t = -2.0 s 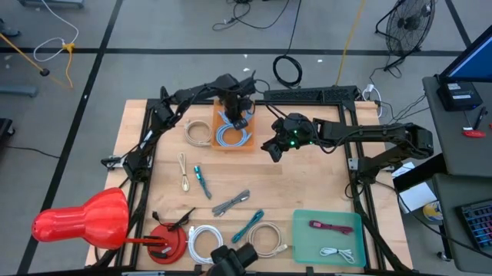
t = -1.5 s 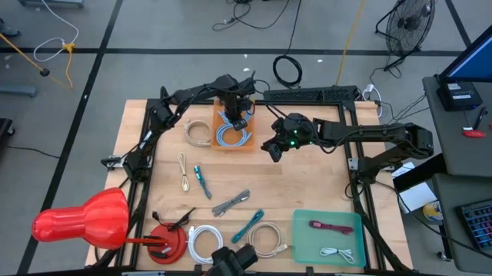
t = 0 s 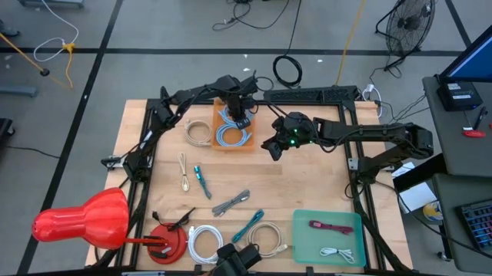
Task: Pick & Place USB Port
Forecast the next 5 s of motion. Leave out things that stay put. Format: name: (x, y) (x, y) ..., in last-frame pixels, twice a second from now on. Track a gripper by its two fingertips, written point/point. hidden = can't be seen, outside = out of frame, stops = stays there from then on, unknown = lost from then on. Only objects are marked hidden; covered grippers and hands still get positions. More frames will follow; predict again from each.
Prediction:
robot's left gripper: (239, 124)/(239, 124) (237, 120)/(237, 120) (245, 111)/(245, 111) (252, 118)/(252, 118) (249, 123)/(249, 123) (251, 119)/(251, 119) (248, 114)/(248, 114) (247, 119)/(247, 119) (248, 114)/(248, 114) (243, 108)/(243, 108) (236, 126)/(236, 126)
robot's right gripper: (261, 146)/(263, 143) (261, 146)/(263, 143) (261, 146)/(263, 143) (261, 146)/(263, 144) (261, 146)/(263, 144) (261, 146)/(263, 144) (261, 145)/(263, 143) (261, 144)/(263, 142) (261, 144)/(263, 142) (261, 147)/(263, 145) (268, 154)/(269, 152)

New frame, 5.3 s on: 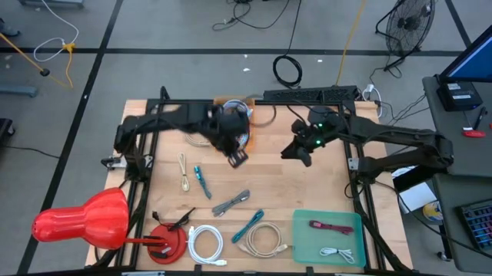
gray bundled USB cable: (231, 203) (231, 203) (231, 203) (231, 203) (240, 182) (250, 160) (261, 141) (270, 135) (271, 136) stops
robot's left gripper: (236, 152)/(236, 152) (230, 184)/(230, 185) (222, 195)/(228, 201) (217, 200)/(225, 208) (220, 202)/(225, 208) (234, 197)/(234, 197) (259, 154)/(259, 154) (269, 147)/(270, 148) (270, 148)/(270, 148) (270, 154)/(271, 154) (273, 149)/(273, 150)
robot's right gripper: (281, 157)/(282, 154) (297, 160)/(297, 157) (302, 165)/(303, 162) (302, 165)/(303, 162) (302, 164)/(303, 160) (298, 159)/(299, 156) (284, 137)/(284, 134) (276, 141)/(275, 136) stops

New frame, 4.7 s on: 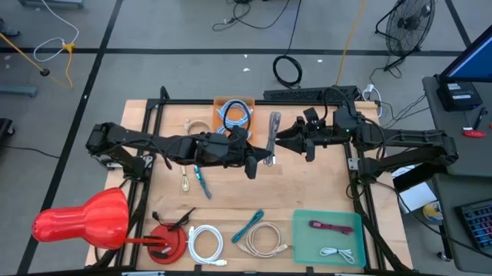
gray bundled USB cable: (272, 139) (274, 139) (279, 142) (303, 171) (324, 208) hidden hidden hidden (330, 236) stops
robot's left gripper: (271, 151)/(271, 152) (274, 152)/(274, 152) (277, 154)/(277, 154) (254, 146)/(255, 148) (226, 140)/(227, 141) (224, 146)/(224, 146) (224, 146)/(224, 147) (222, 150)/(223, 150) (222, 149)/(223, 150) (224, 153)/(224, 153) (205, 179)/(206, 180)
robot's right gripper: (276, 141)/(275, 136) (275, 139)/(275, 133) (274, 140)/(274, 137) (292, 169)/(292, 169) (330, 216)/(330, 216) (331, 237)/(331, 236) (334, 234)/(334, 234) (334, 241)/(334, 240) (334, 244)/(333, 238) (292, 206)/(293, 201) (275, 162)/(279, 158)

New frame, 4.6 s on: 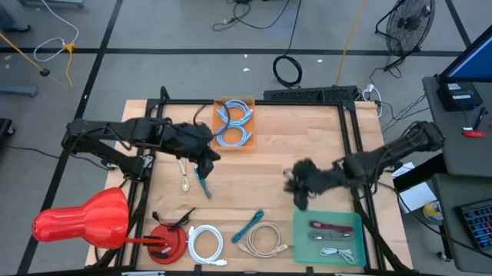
beige coiled cable: hidden hidden (198, 133) (198, 133) (198, 134) (198, 136) (194, 140) (187, 138) (195, 124) (224, 118) (242, 115)
robot's left gripper: (220, 159)/(221, 160) (199, 174)/(200, 174) (179, 171)/(182, 172) (186, 148)/(193, 150) (183, 136)/(190, 138) (182, 136)/(188, 137) (188, 141)/(190, 141) (169, 133)/(171, 134) (183, 109)/(184, 109) (219, 100)/(220, 100) (233, 106)/(234, 106)
robot's right gripper: (284, 190)/(285, 185) (275, 161)/(278, 157) (274, 161)/(278, 157) (274, 160)/(278, 156) (274, 158)/(277, 154) (273, 158)/(276, 154) (273, 158)/(276, 154) (272, 158)/(276, 154) (264, 135)/(267, 132) (254, 128)/(257, 125) (255, 126)/(258, 123)

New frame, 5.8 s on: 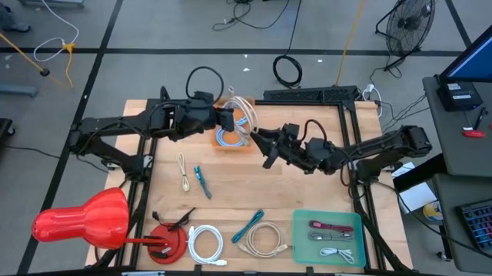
beige coiled cable: (240, 120) (241, 122) (248, 131) (253, 153) (258, 174) (260, 183) (258, 174) (255, 164) (253, 158) (252, 156) (251, 155)
robot's left gripper: (232, 109)/(233, 109) (233, 114)/(235, 114) (234, 134)/(237, 136) (215, 133)/(217, 138) (243, 140)/(242, 143) (246, 170)/(243, 173) (251, 172)/(249, 176) (234, 137)/(235, 146) (244, 137)/(244, 145) (246, 131)/(247, 139) (241, 136)/(241, 145)
robot's right gripper: (251, 133)/(254, 129) (252, 132)/(254, 128) (261, 129)/(262, 128) (282, 154)/(282, 154) (276, 173)/(276, 173) (269, 176)/(269, 175) (267, 171)/(267, 171) (265, 162)/(265, 162) (263, 150)/(264, 150) (258, 151)/(258, 151) (255, 151)/(255, 151)

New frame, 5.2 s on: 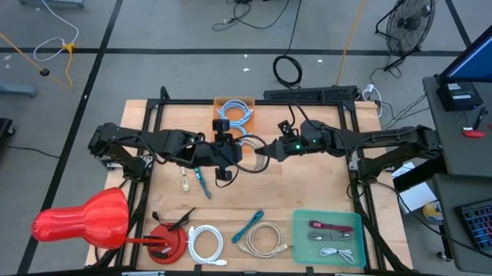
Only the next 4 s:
beige coiled cable: (251, 154) (250, 154) (248, 153) (248, 153) (248, 153) (248, 153) (247, 152) (243, 150) (237, 133)
robot's left gripper: (241, 140)/(241, 149) (241, 134)/(241, 143) (242, 131)/(243, 139) (246, 134)/(246, 140) (242, 135)/(243, 142) (241, 133)/(241, 142) (242, 135)/(242, 137) (235, 137)/(236, 139) (226, 117)/(227, 119)

